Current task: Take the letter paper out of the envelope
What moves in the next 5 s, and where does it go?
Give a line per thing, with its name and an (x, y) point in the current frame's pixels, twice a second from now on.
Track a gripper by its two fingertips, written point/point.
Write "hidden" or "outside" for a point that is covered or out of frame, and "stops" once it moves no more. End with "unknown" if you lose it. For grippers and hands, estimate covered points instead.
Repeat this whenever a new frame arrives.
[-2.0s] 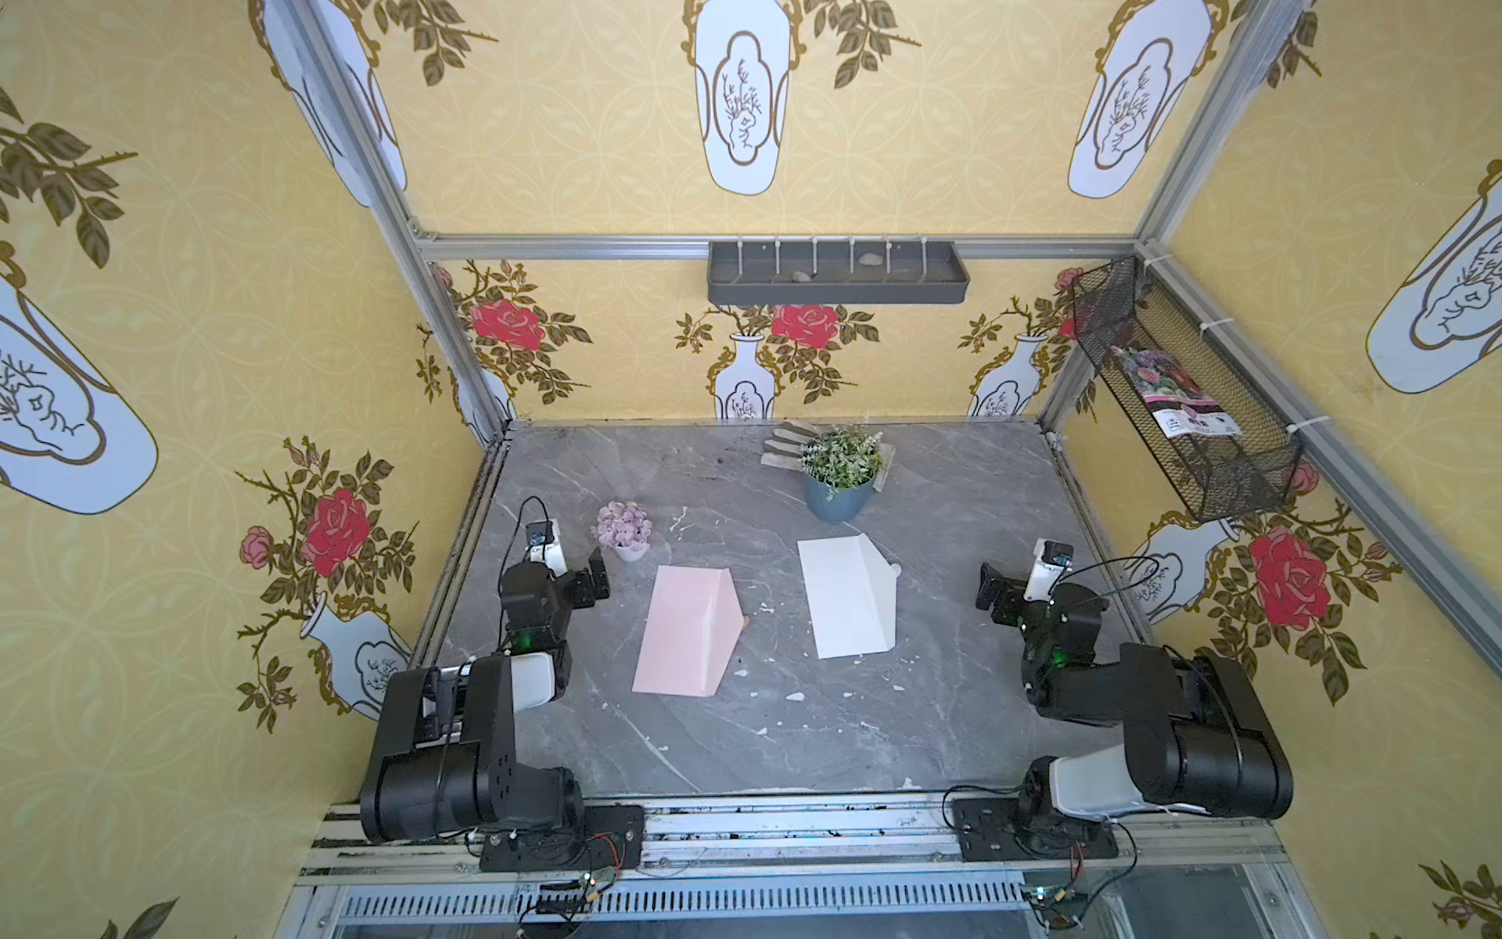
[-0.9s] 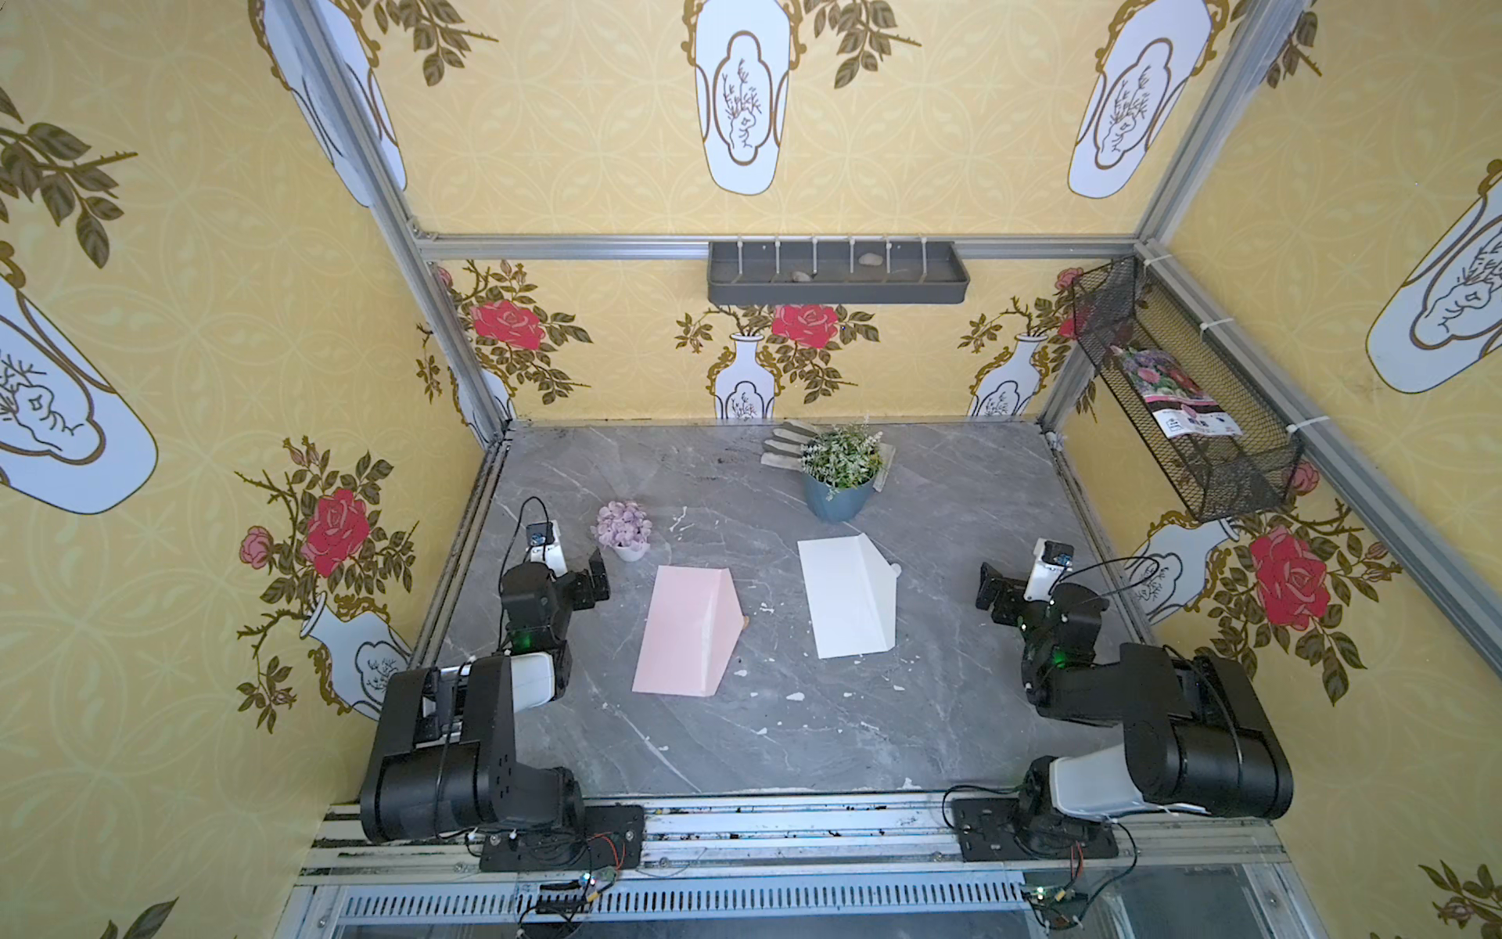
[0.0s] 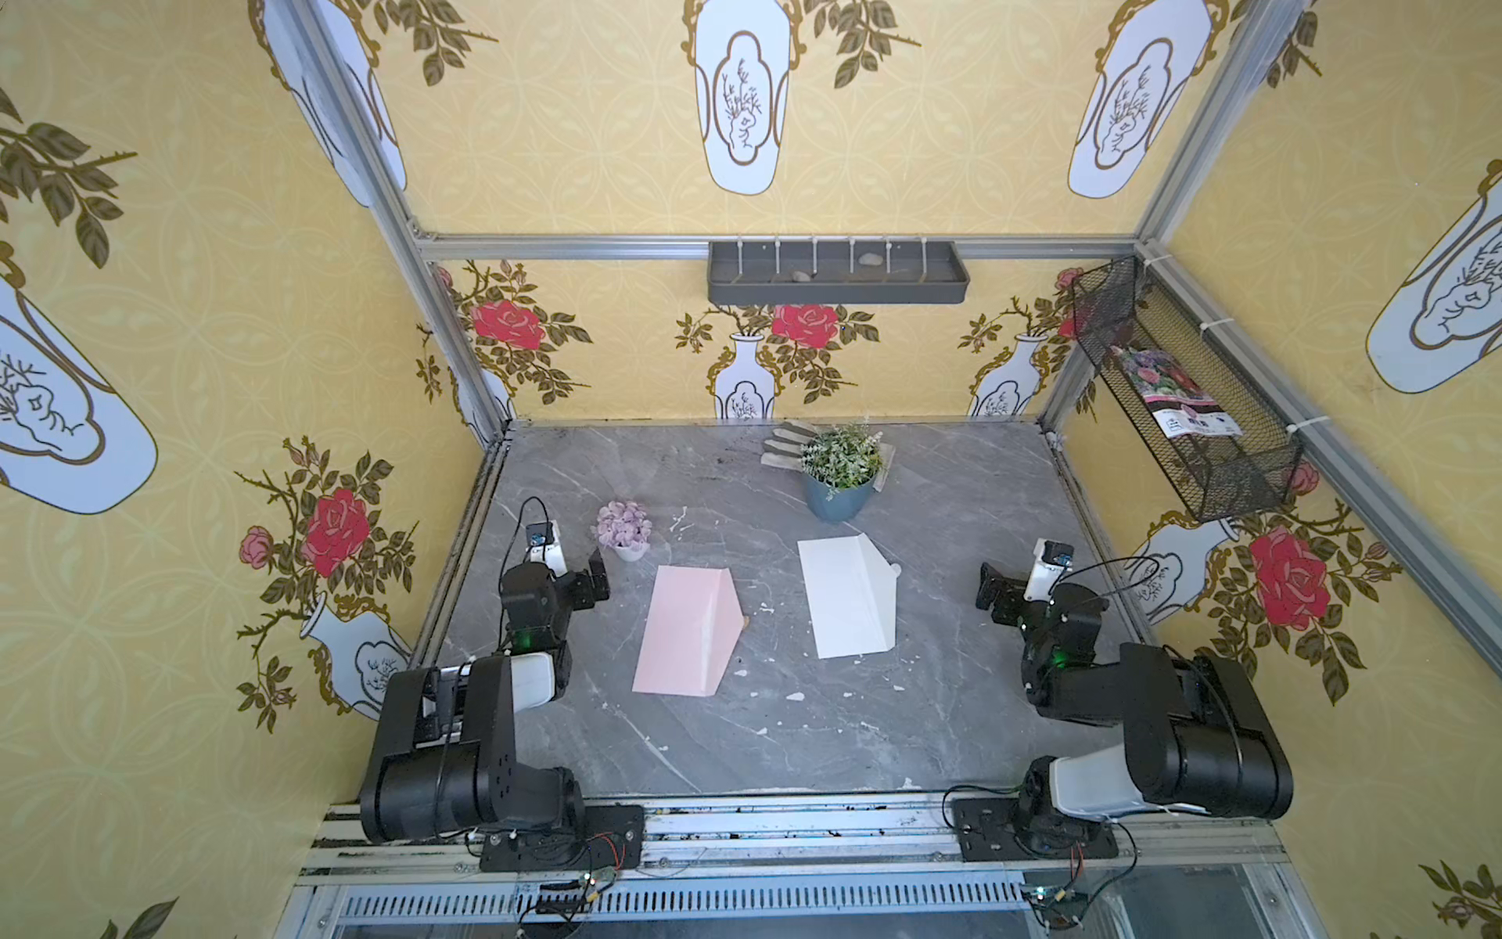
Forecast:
pink envelope: (688, 629) (688, 629) (688, 629) (688, 629) (688, 629) (688, 629) (688, 629) (713, 605) (751, 568) (765, 588) (773, 596)
robot's left gripper: (540, 558)/(597, 552) (540, 559)/(597, 552) (584, 508)/(646, 513) (598, 559)/(661, 559) (610, 559)/(671, 558) (613, 560)/(673, 559) (611, 560)/(671, 558) (608, 561)/(669, 559) (629, 563)/(687, 568) (666, 556)/(716, 574) (704, 555)/(740, 585)
robot's right gripper: (985, 566)/(1039, 575) (985, 566)/(1039, 575) (985, 565)/(1039, 575) (919, 530)/(963, 525) (745, 620)/(788, 605) (737, 653)/(770, 654) (718, 639)/(739, 643) (732, 644)/(733, 644) (779, 577)/(779, 577) (815, 608)/(815, 608) (821, 617)/(822, 617)

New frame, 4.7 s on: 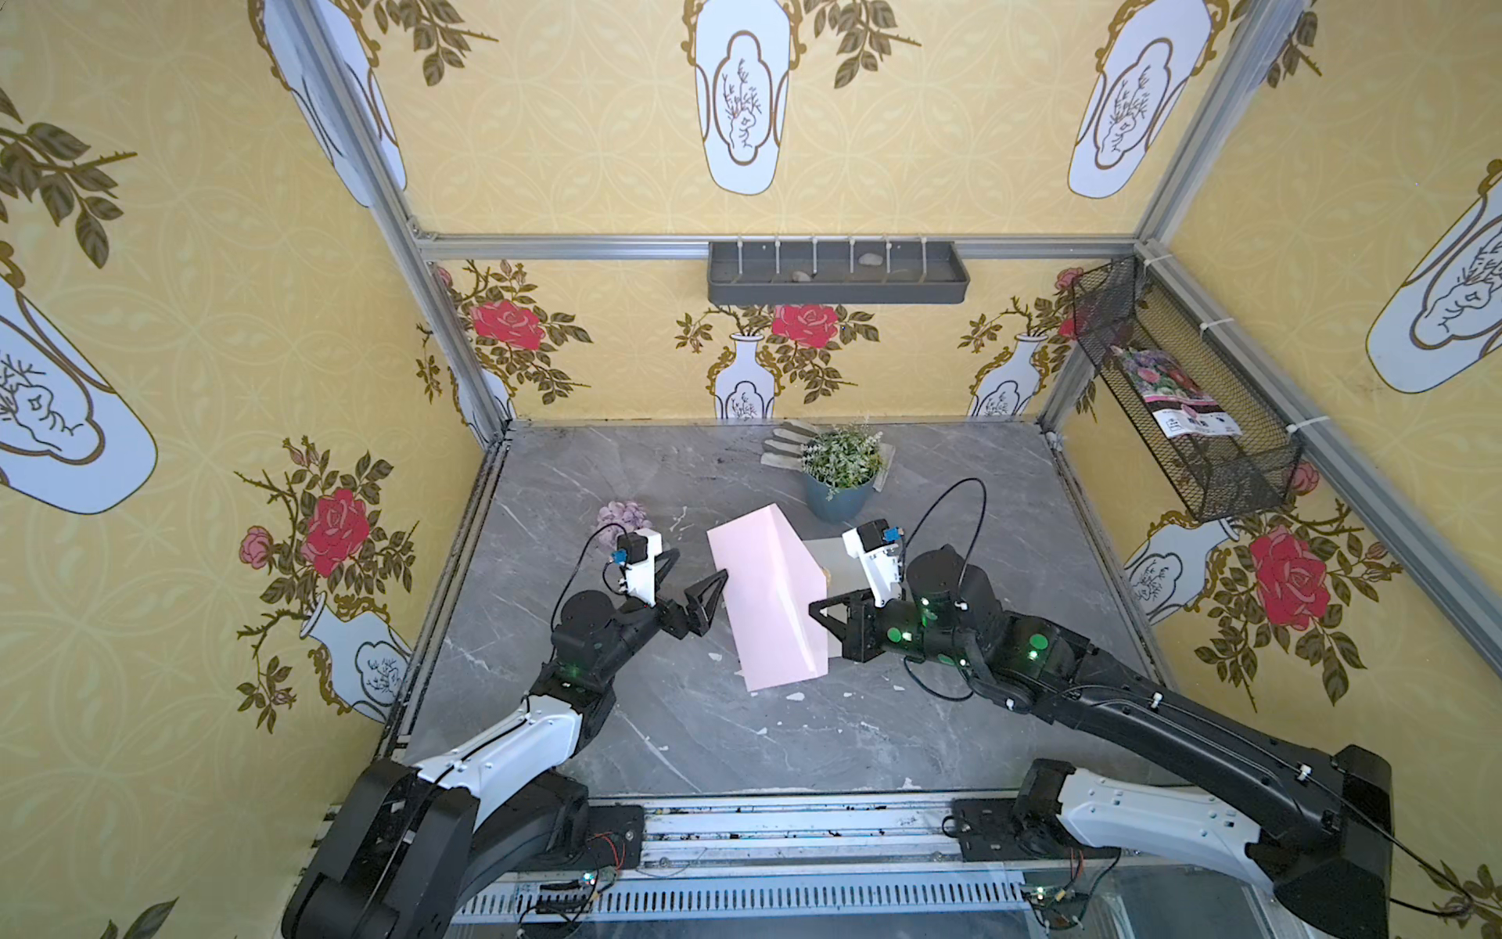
robot's left gripper: (681, 553)/(725, 574) (707, 556)/(741, 588) (715, 556)/(746, 592) (721, 557)/(748, 592) (735, 566)/(746, 581) (743, 575)/(744, 576) (742, 573)/(742, 574) (756, 573)/(757, 575) stops
robot's right gripper: (811, 608)/(812, 608) (822, 613)/(823, 612) (811, 611)/(812, 610) (802, 611)/(804, 610) (796, 607)/(797, 606) (806, 603)/(807, 602) (795, 606)/(813, 595) (796, 584)/(813, 575) (781, 583)/(792, 577) stops

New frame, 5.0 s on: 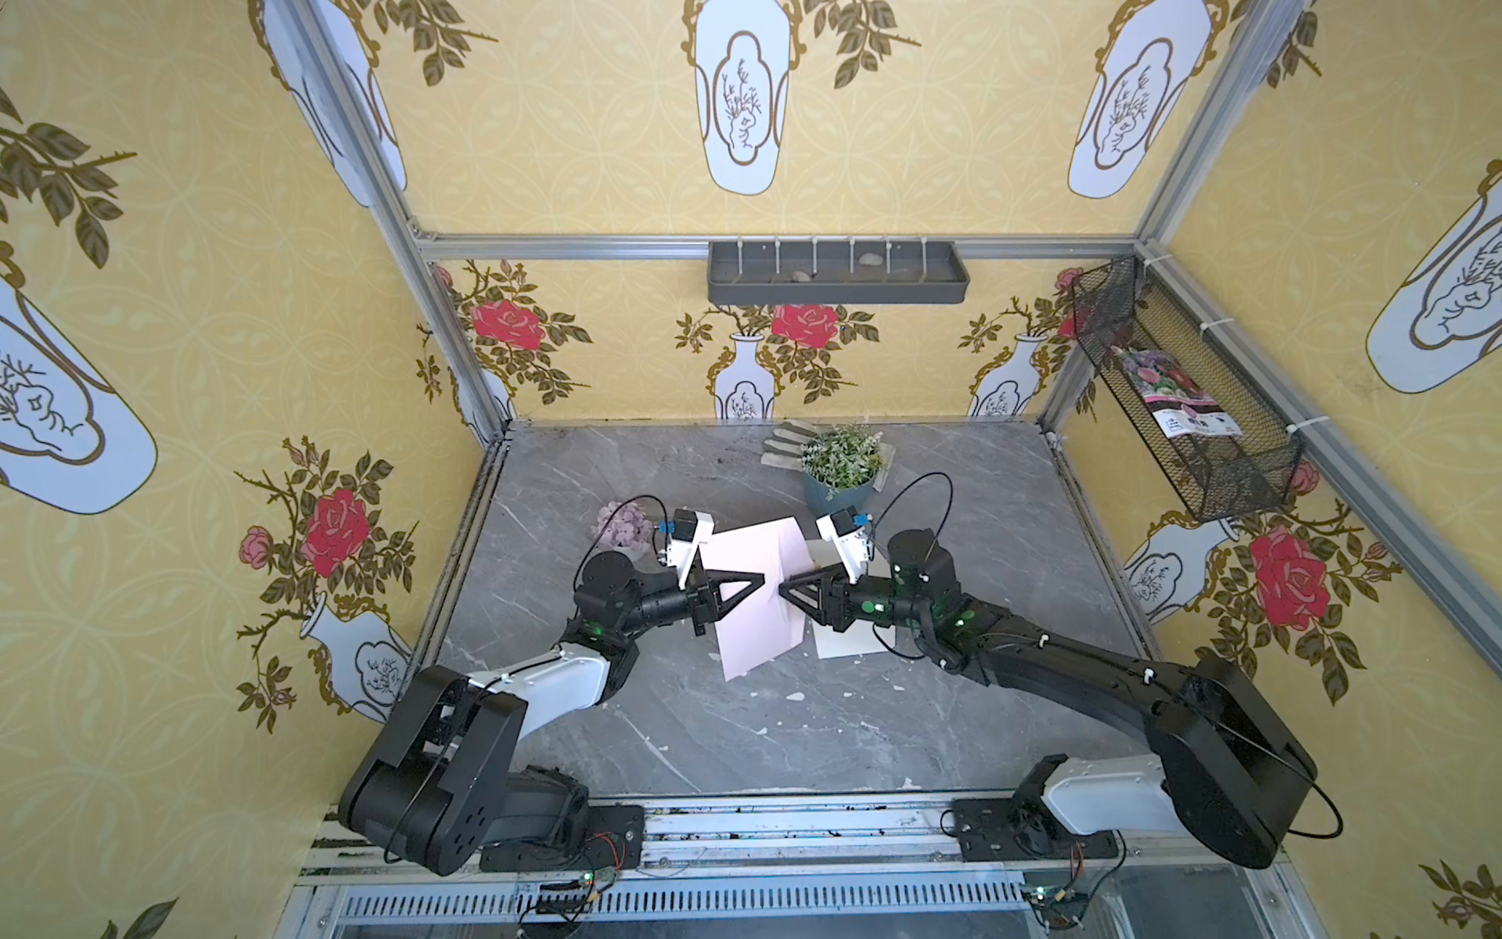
pink envelope: (756, 594) (758, 593) (760, 592) (766, 595) (773, 600) (784, 602) (797, 597) stops
robot's right gripper: (780, 589)/(789, 583) (771, 597)/(780, 591) (778, 595)/(787, 588) (777, 595)/(781, 589) (784, 598)/(784, 597) (799, 599)/(800, 598) (822, 595)/(823, 594) (846, 587)/(847, 586) (829, 601)/(838, 595) (821, 592)/(829, 585) (822, 592)/(822, 592)

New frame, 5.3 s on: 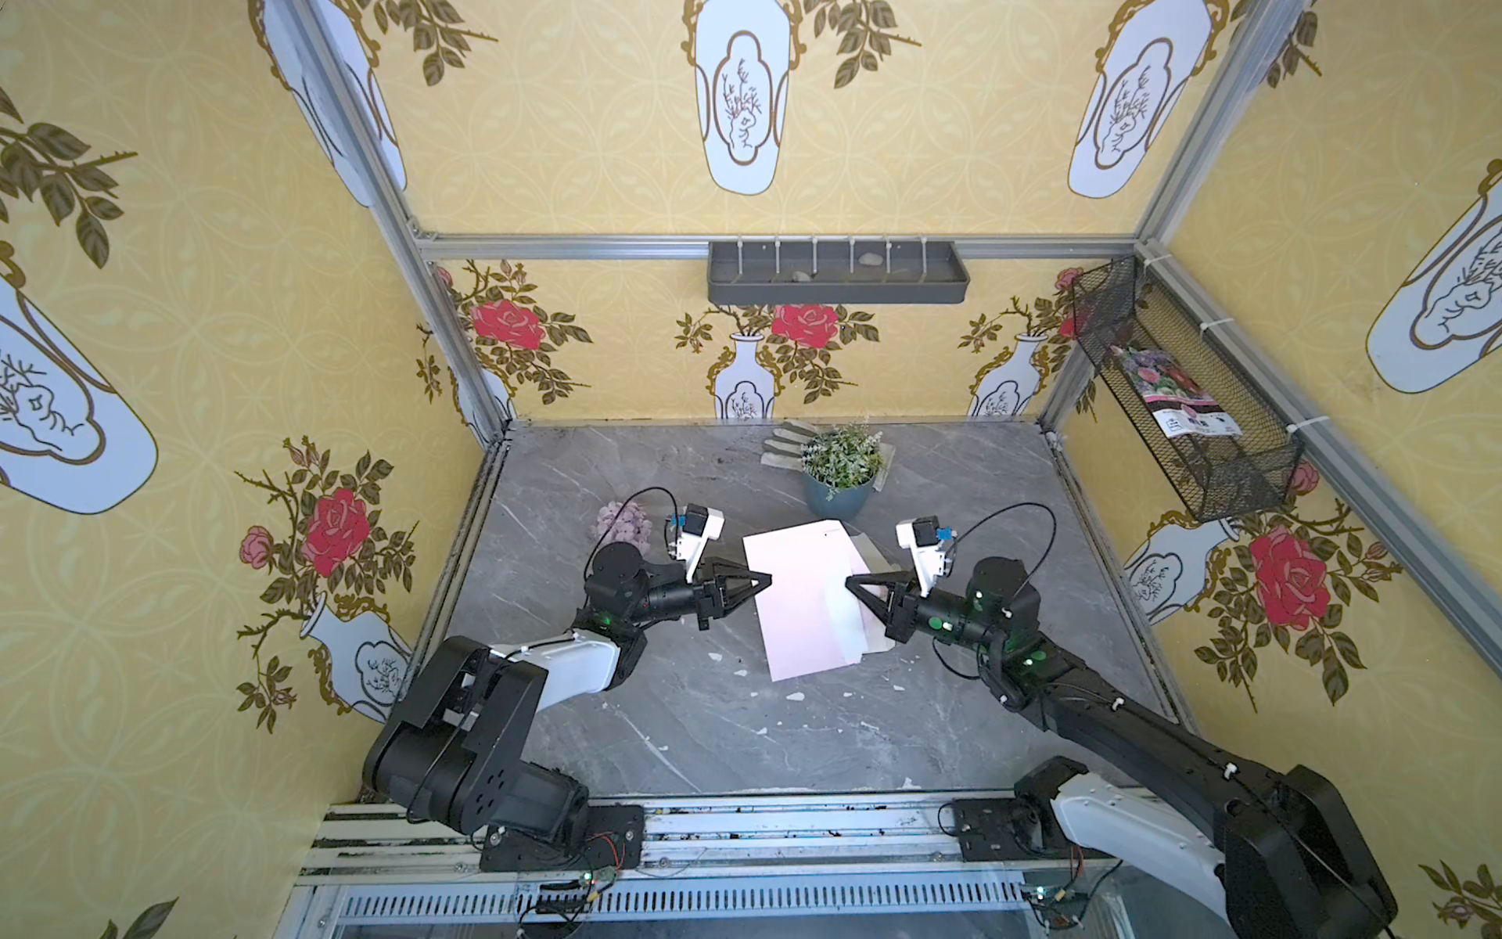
pink envelope: (810, 599) (857, 589) (859, 594) (848, 611) (818, 623) (753, 627) (706, 643) (699, 646) (699, 646) (689, 645) (675, 643)
folded white letter paper: (821, 596) (868, 585) (873, 592) (866, 603) (841, 608) (779, 601) (781, 584) (820, 603) (845, 621) (845, 619) (855, 626)
robot's left gripper: (770, 579)/(771, 581) (770, 577)/(771, 580) (771, 578)/(771, 578) (739, 565)/(739, 565) (700, 562)/(701, 562) (704, 565)/(705, 566) (706, 565)/(708, 566) (724, 567)/(732, 571) (731, 574)/(754, 579) (769, 631)/(793, 642) (746, 650)/(773, 656)
robot's right gripper: (846, 582)/(847, 582) (882, 575)/(883, 574) (880, 588)/(881, 587) (882, 585)/(883, 584) (867, 597)/(868, 597) (781, 582)/(782, 581) (788, 563)/(789, 563) (832, 574)/(832, 574) (861, 607)/(861, 606) (858, 600)/(858, 600) (873, 608)/(873, 608)

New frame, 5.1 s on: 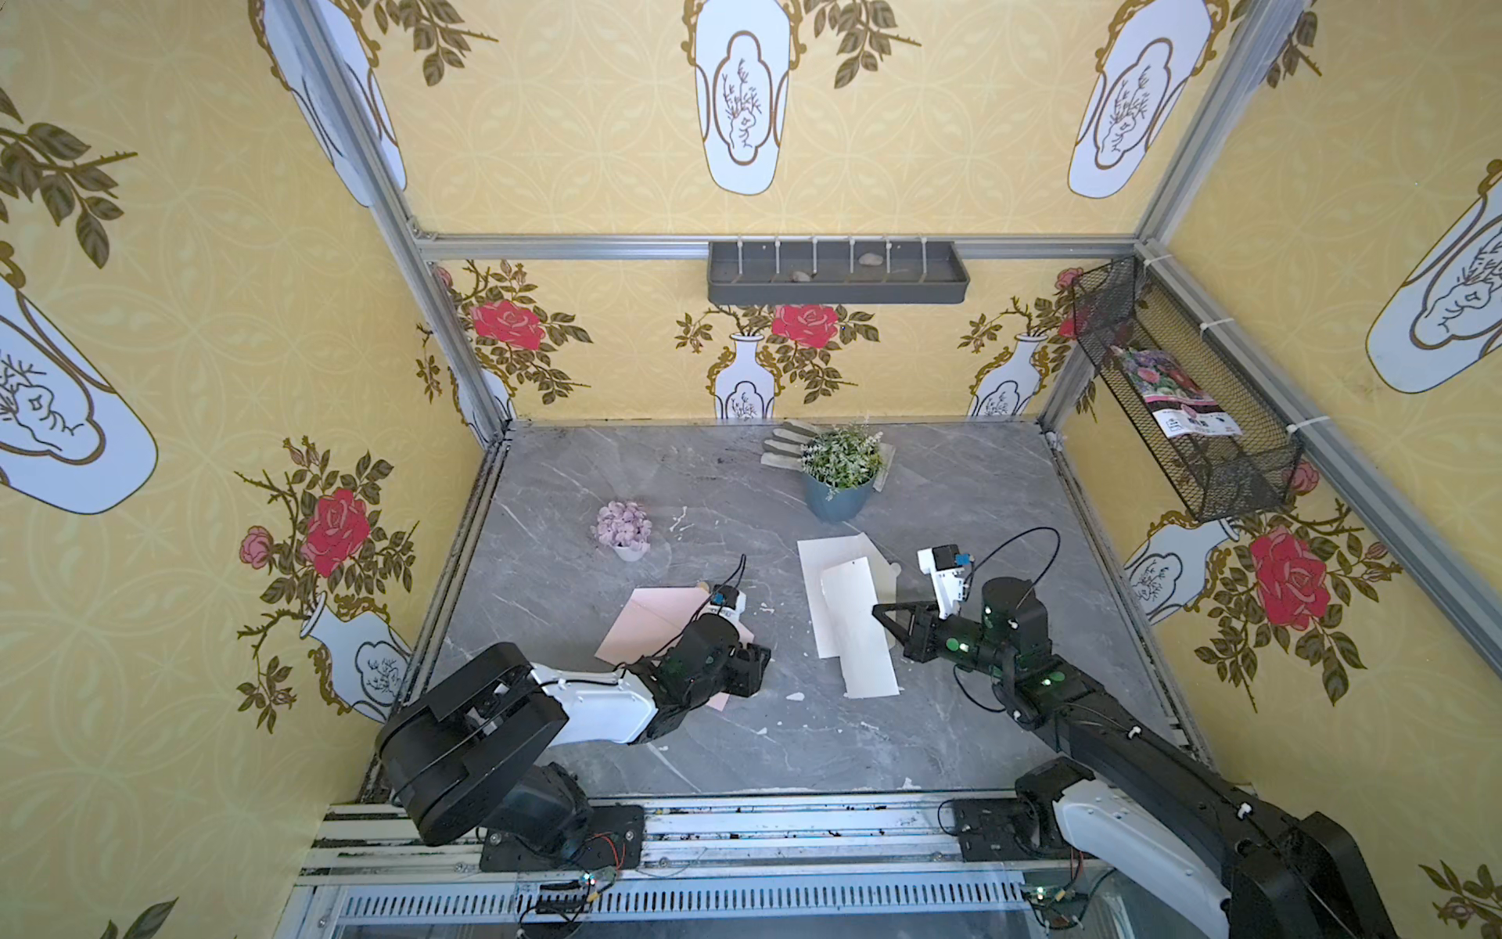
pink envelope: (673, 643) (650, 641) (650, 641) (650, 641) (644, 634) (625, 620) (613, 634) stops
folded white letter paper: (857, 627) (844, 645) (807, 652) (778, 649) (768, 643) (767, 642) (750, 636) (742, 636) (742, 636) (745, 631) (749, 624)
robot's left gripper: (741, 650)/(768, 655) (676, 650)/(708, 649) (675, 668)/(705, 666) (686, 663)/(714, 662) (666, 671)/(695, 665) (638, 656)/(664, 639) (607, 673)/(635, 654) (627, 665)/(659, 651) stops
robot's right gripper: (873, 610)/(874, 610) (868, 629)/(868, 629) (822, 628)/(822, 628) (792, 626)/(793, 626) (785, 620)/(786, 620) (787, 621)/(788, 621) (763, 610)/(765, 610) (730, 649)/(761, 632) (725, 685)/(763, 654) (742, 674)/(762, 659) (760, 659)/(761, 658)

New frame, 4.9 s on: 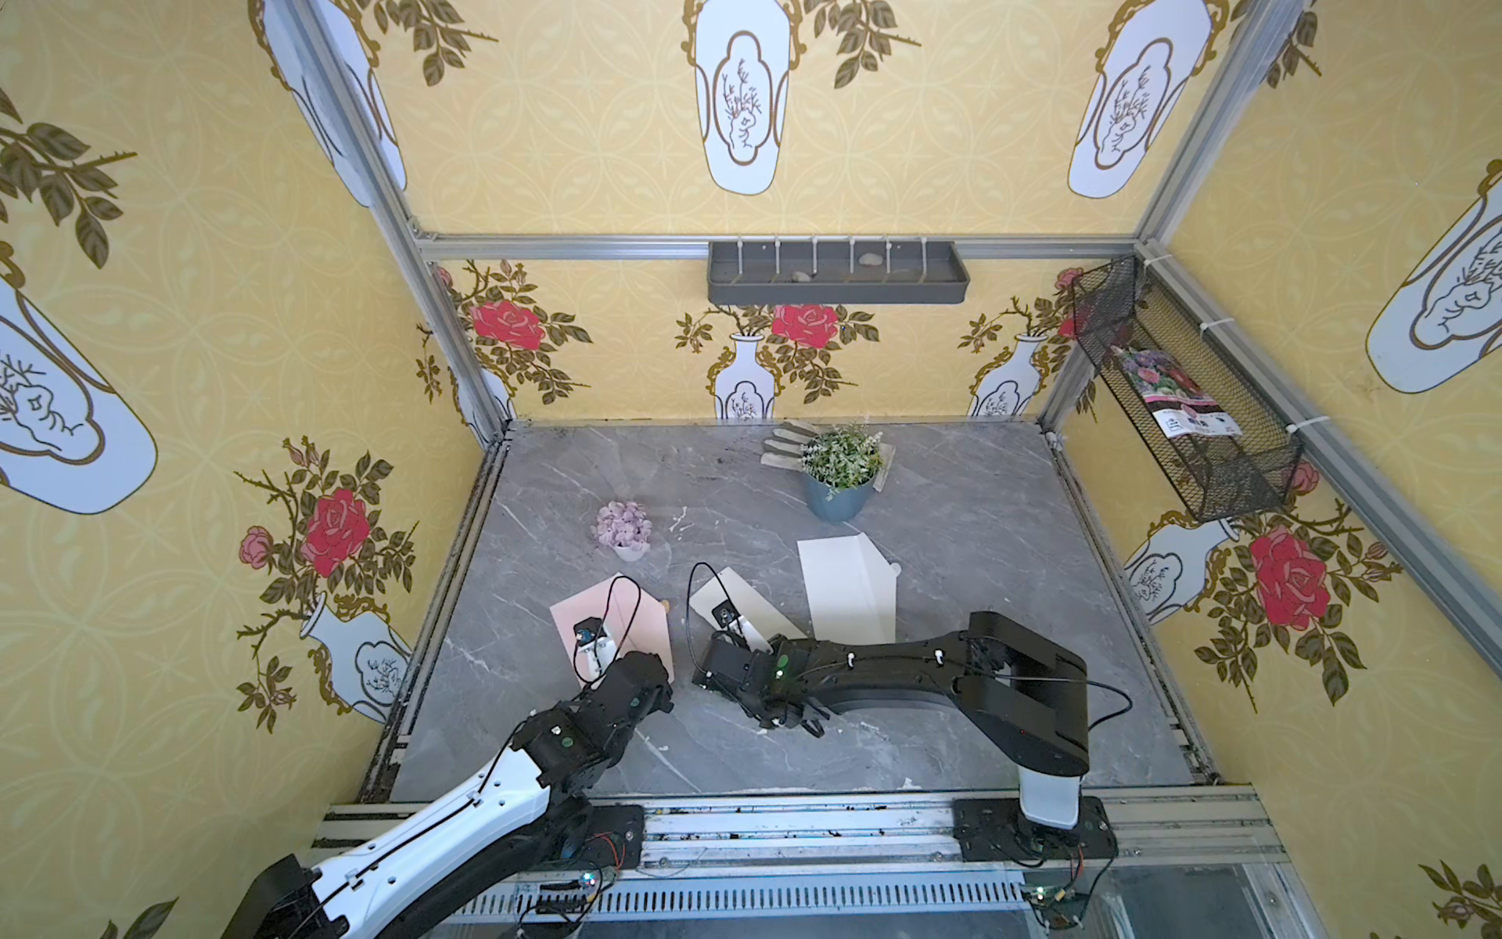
robot's right gripper: (759, 661)/(760, 660) (739, 679)/(768, 651) (754, 668)/(779, 643) (763, 657)/(773, 648) (775, 639)/(776, 638) (761, 624)/(768, 618) (760, 674)/(783, 639) (767, 667)/(786, 634) (772, 656)/(789, 624) (774, 653)/(787, 623) (771, 639)/(778, 623)

